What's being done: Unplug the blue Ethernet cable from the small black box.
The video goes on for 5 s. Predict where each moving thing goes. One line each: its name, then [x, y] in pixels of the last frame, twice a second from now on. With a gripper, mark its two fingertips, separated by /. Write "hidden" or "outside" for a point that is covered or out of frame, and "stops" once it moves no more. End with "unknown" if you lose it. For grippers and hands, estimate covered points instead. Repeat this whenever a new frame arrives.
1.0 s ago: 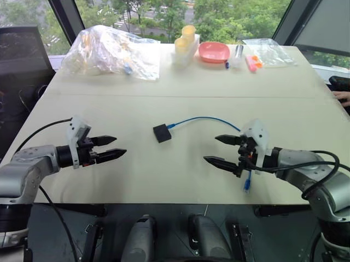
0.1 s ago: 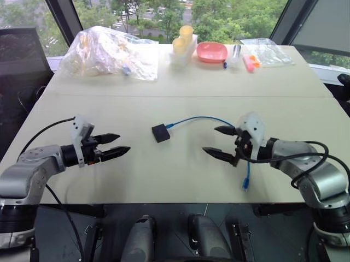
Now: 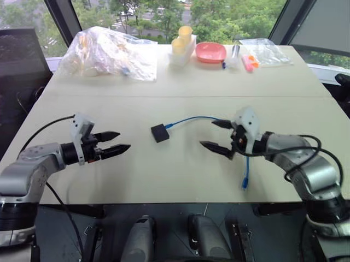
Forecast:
small black box: [161, 133] [156, 134] [151, 134] [148, 88] [148, 82] [147, 83] [143, 87] [147, 88] [151, 86] [155, 84] [155, 85]
blue Ethernet cable: [224, 134] [220, 134] [214, 136] [213, 117] [212, 112] [211, 111] [211, 113] [219, 114] [220, 116] [218, 121] [221, 125]
left gripper: [131, 145]/[120, 133] [126, 148]/[119, 133] [126, 147]/[115, 134] [124, 114]/[116, 105] [144, 96]/[140, 89] [150, 91]/[148, 86] [146, 94]/[145, 90] [151, 95]/[149, 91] [155, 95]/[153, 90] [159, 93]/[156, 88] [159, 93]/[156, 89]
right gripper: [200, 142]/[211, 122] [167, 129]/[177, 116] [162, 133]/[165, 127] [163, 87]/[164, 84] [164, 81]/[165, 77] [163, 82]/[164, 78] [168, 92]/[173, 77] [172, 82]/[177, 71] [170, 80]/[175, 72] [167, 82]/[173, 76] [172, 84]/[175, 81]

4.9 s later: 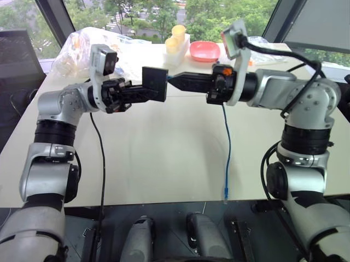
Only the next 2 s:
small black box: [155, 84] [155, 86] [160, 90] [171, 104] [170, 113]
blue Ethernet cable: [217, 121] [233, 134] [250, 148] [255, 154] [256, 155]
left gripper: [159, 93]/[156, 88] [159, 95]/[156, 90] [163, 98]/[161, 94] [174, 110]/[171, 107] [177, 117]/[166, 109]
right gripper: [167, 81]/[171, 77] [186, 93]/[189, 91] [207, 109]/[209, 106] [210, 111]/[224, 105] [207, 109]/[226, 102]

